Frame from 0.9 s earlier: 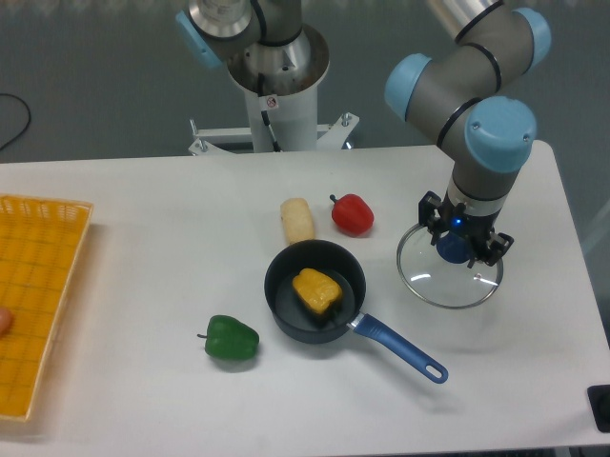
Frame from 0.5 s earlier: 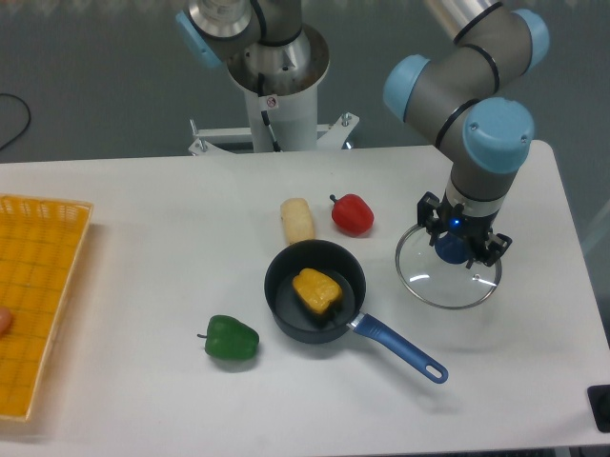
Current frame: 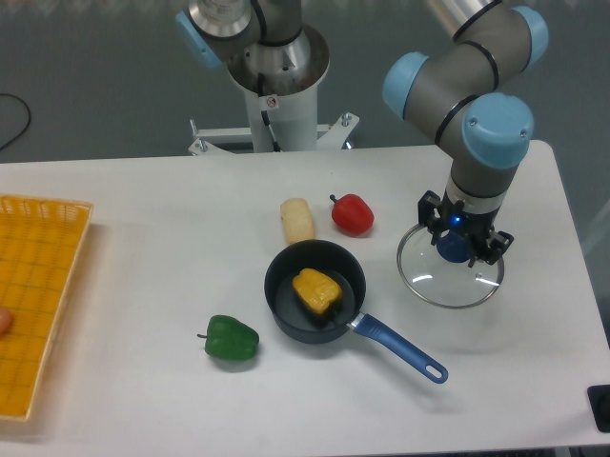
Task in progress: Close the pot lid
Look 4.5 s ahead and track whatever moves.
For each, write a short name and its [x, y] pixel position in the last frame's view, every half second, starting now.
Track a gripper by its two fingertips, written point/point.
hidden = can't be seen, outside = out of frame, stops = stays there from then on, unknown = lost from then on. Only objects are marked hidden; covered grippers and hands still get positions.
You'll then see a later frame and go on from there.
glass lid with blue knob: [450, 265] [440, 269] [402, 282] [357, 290] [328, 286] [315, 283] stops
gripper: [470, 262]/[441, 245] [460, 264]/[431, 248] [420, 276]/[391, 259] [373, 286]/[344, 271] [338, 284]/[312, 268] [326, 278]/[301, 262] [326, 279]/[300, 263] [326, 280]/[301, 264] [330, 283]/[295, 261] [336, 284]/[294, 257]

